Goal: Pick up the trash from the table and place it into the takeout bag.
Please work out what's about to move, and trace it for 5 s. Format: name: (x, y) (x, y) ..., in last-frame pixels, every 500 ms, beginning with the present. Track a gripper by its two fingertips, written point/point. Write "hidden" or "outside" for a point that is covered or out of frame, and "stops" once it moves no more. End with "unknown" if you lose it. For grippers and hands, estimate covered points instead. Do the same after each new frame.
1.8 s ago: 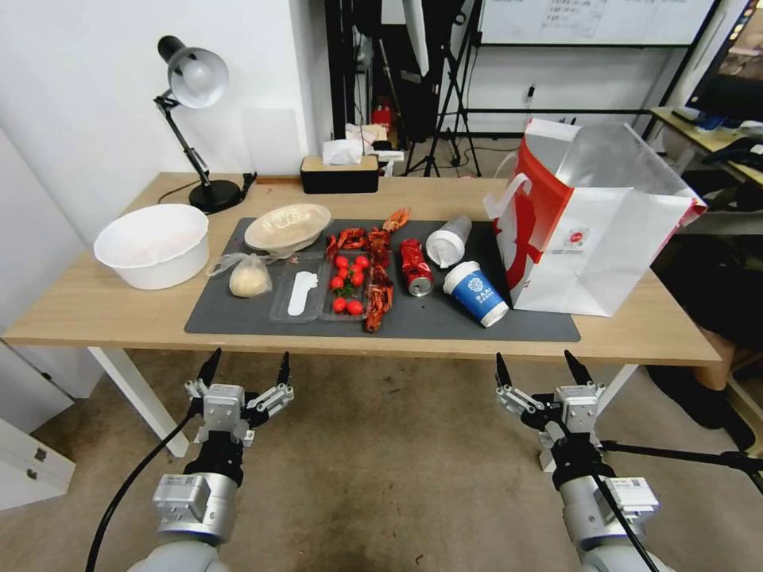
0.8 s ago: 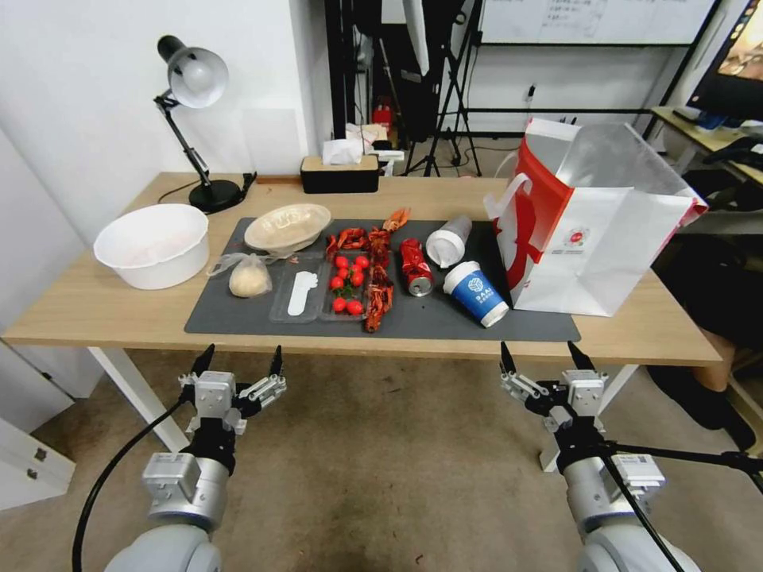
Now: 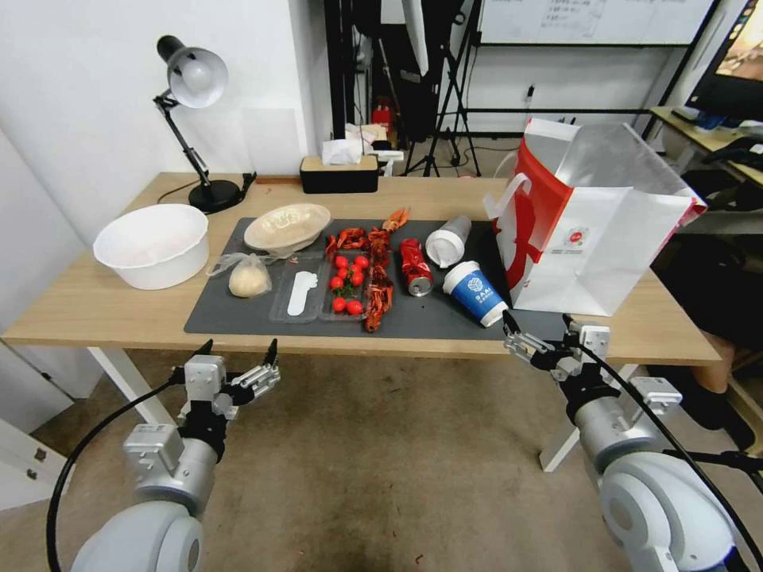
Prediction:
blue paper cup with white lid: (475, 293) (475, 293) (473, 292) (472, 291) (503, 253) (557, 191) (610, 129) (627, 119) (621, 141) hidden hidden
robot's right gripper: (567, 315)/(508, 310) (548, 298)/(494, 295) (509, 291)/(463, 290) (492, 297)/(462, 296) (479, 299)/(473, 299) (480, 233)/(478, 233) (604, 110)/(601, 110) (633, 114)/(630, 112) (648, 154)/(616, 138) (667, 124)/(617, 94) (576, 173)/(510, 190)

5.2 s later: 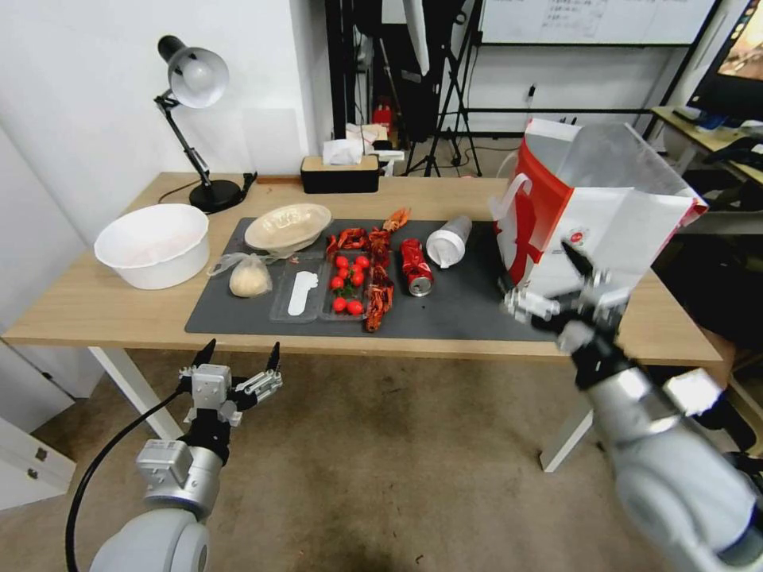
crushed red soda can: (415, 267) (415, 267) (415, 267) (415, 267) (415, 267) (415, 267) (415, 267) (415, 266) (431, 230) (527, 122) (626, 119)
robot's right gripper: (564, 234)/(498, 251) (573, 336)/(510, 338) (551, 360)/(493, 361) (536, 328)/(478, 328) (484, 288)/(435, 289) (447, 272)/(401, 274) (442, 275)/(399, 277) (431, 279)/(407, 280) (431, 262)/(406, 262) (559, 129)/(526, 125) (653, 154)/(616, 146)

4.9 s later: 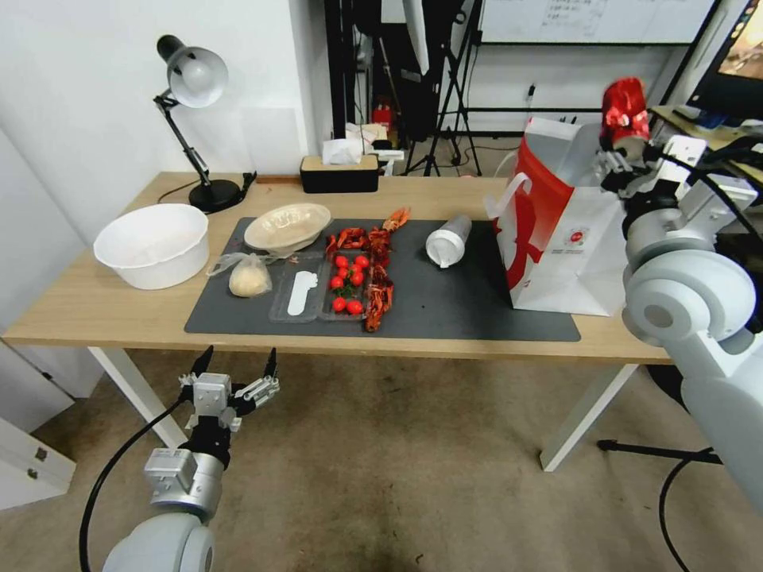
robot's right gripper: (651, 146)/(613, 138) (658, 165)/(608, 153) (630, 116)/(570, 100) (556, 206)/(491, 218) (550, 320)/(486, 325) (551, 354)/(489, 355) (535, 340)/(476, 341) (495, 289)/(444, 287) (474, 246)/(427, 243) (474, 237)/(428, 235) (468, 239)/(424, 238)

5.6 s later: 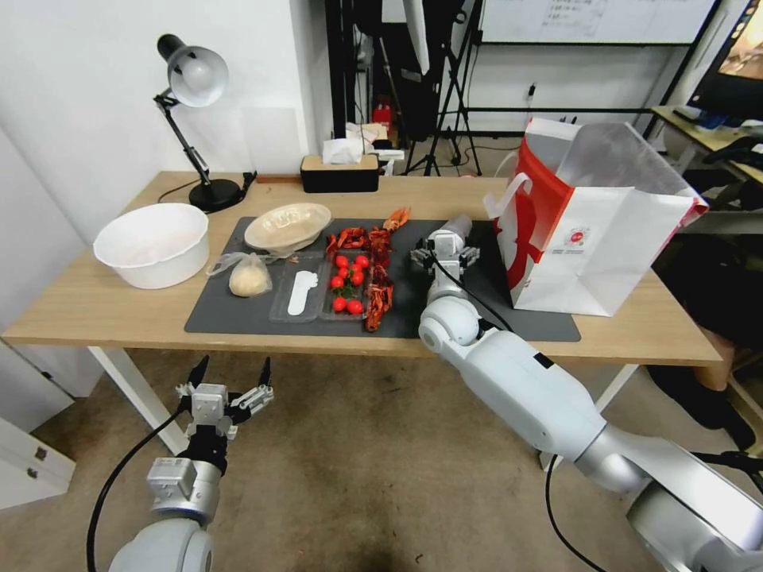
translucent plastic cup with white lid: (449, 241) (472, 200) (495, 159) (517, 118) hidden hidden hidden hidden hidden hidden hidden
robot's right gripper: (466, 237)/(422, 237) (459, 238)/(427, 239) (439, 190)/(404, 190) (559, 97)/(510, 96) (646, 130)/(592, 126) (666, 140)/(591, 131) (602, 102)/(538, 97) (545, 222)/(481, 235) (553, 322)/(490, 327) (549, 356)/(489, 359) (548, 351)/(489, 353)

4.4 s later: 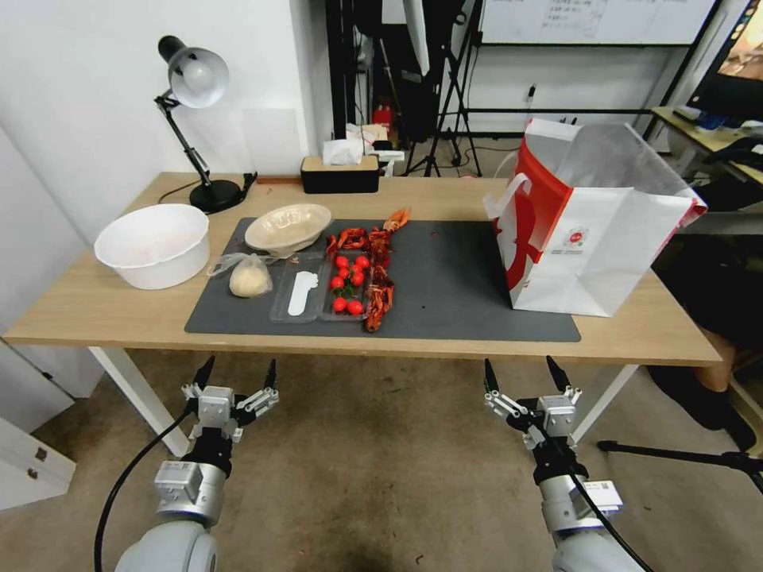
bun in clear plastic bag: (248, 274) (248, 274) (248, 274) (248, 274) (248, 274) (248, 273) (251, 262) (286, 214) (386, 164) (486, 115) (563, 106)
robot's left gripper: (216, 357)/(274, 361) (215, 351)/(274, 355) (229, 283)/(282, 293) (235, 272)/(281, 282) (230, 274)/(273, 283) (239, 273)/(265, 277) (249, 275)/(254, 276) (264, 235)/(268, 236) (376, 175)/(379, 177) (479, 127)/(482, 129) (563, 116)/(566, 117)
robot's right gripper: (548, 356)/(488, 359) (548, 352)/(489, 354) (547, 343)/(487, 346) (549, 339)/(489, 341) (547, 337)/(488, 338) (548, 337)/(488, 338) (548, 338)/(489, 339) (548, 335)/(489, 336) (548, 329)/(489, 331) (550, 331)/(490, 332) (558, 337)/(497, 336)

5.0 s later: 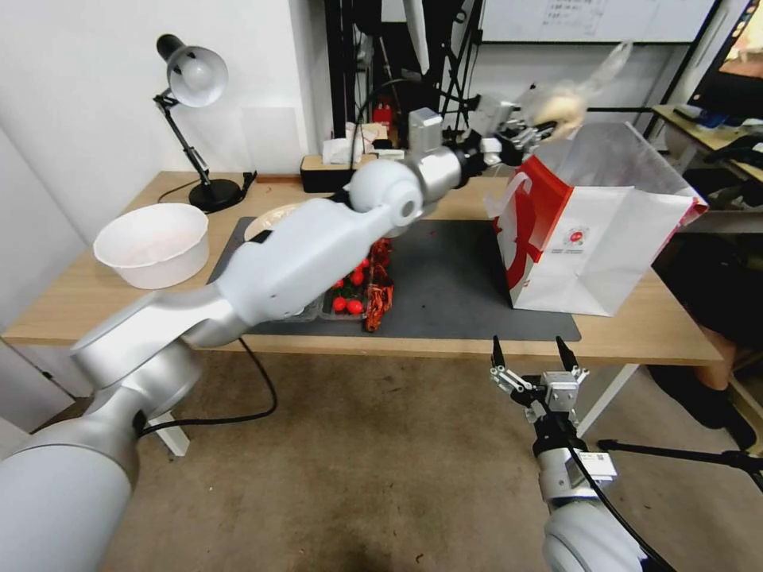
bun in clear plastic bag: (563, 106) (608, 120) (614, 138) hidden hidden hidden hidden hidden hidden hidden hidden
robot's left gripper: (563, 116)/(566, 117) (606, 127)/(610, 129) (600, 137)/(619, 146) (576, 132)/(626, 157) (471, 78)/(523, 95) (321, 111)/(368, 125) (223, 192)/(278, 202) (181, 258)/(240, 260) (165, 315)/(225, 315) (167, 333)/(226, 332) (176, 321)/(235, 323)
robot's right gripper: (558, 337)/(497, 336) (563, 339)/(501, 337) (563, 338)/(501, 336) (564, 336)/(502, 333) (563, 334)/(501, 332) (560, 338)/(498, 336) (558, 350)/(496, 347) (557, 355)/(495, 352) stops

